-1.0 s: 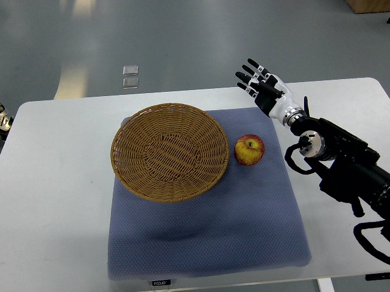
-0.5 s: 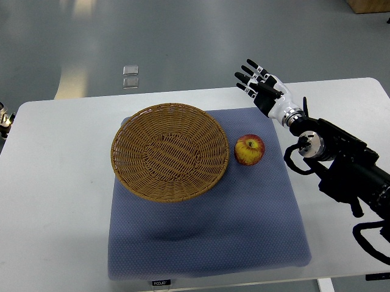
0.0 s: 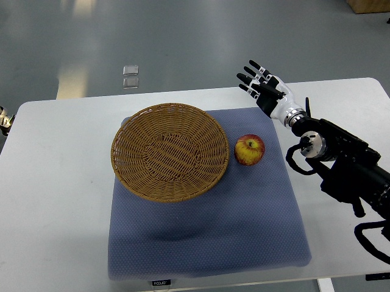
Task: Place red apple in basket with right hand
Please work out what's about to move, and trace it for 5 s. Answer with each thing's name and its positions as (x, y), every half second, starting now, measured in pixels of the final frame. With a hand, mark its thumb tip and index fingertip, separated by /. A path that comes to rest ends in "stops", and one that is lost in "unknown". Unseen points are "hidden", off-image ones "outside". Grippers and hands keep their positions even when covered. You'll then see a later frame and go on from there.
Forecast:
red apple: (249, 150) (249, 150) (249, 150) (249, 150) (249, 150) (249, 150) (249, 150) (249, 149) (249, 144) (249, 119) (213, 106)
black and white robot hand: (238, 75)/(250, 61) (241, 73)/(254, 59) (250, 69)/(261, 49) (270, 69)/(270, 32) (272, 119)/(245, 79) (272, 152)/(238, 123) (263, 159)/(231, 130) (255, 164)/(226, 138) (253, 158)/(231, 141) (252, 134)/(230, 116) (217, 121)/(194, 103)

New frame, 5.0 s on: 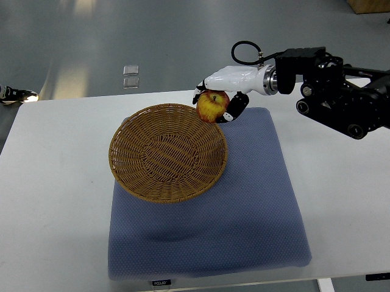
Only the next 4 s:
red apple: (213, 106) (178, 125) (175, 143) (172, 145) (175, 139) stops
black and white robot hand: (217, 121)/(194, 103) (182, 139)/(158, 122) (179, 158)/(155, 141) (175, 159)/(148, 139) (171, 143)/(140, 114) (182, 91)/(164, 49) (222, 51)/(230, 16) (256, 60)/(268, 43) (265, 67)/(278, 55)

